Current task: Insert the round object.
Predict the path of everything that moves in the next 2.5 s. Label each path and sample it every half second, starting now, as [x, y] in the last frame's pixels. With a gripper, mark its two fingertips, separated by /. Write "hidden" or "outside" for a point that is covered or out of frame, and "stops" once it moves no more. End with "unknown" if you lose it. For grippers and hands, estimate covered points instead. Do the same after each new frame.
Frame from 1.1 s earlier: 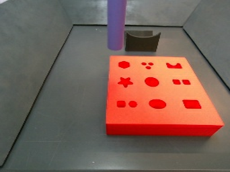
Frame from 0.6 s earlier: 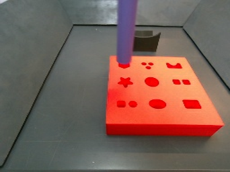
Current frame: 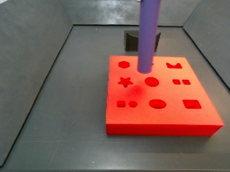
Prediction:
purple cylinder: [148, 32] [156, 41] [161, 52] [158, 52] [158, 53] [157, 54]
robot gripper: [139, 2]/[162, 0] [149, 15]/[172, 13] [154, 30]/[177, 27] [151, 30]/[173, 28] [151, 32]/[173, 30] [151, 33]/[173, 32]

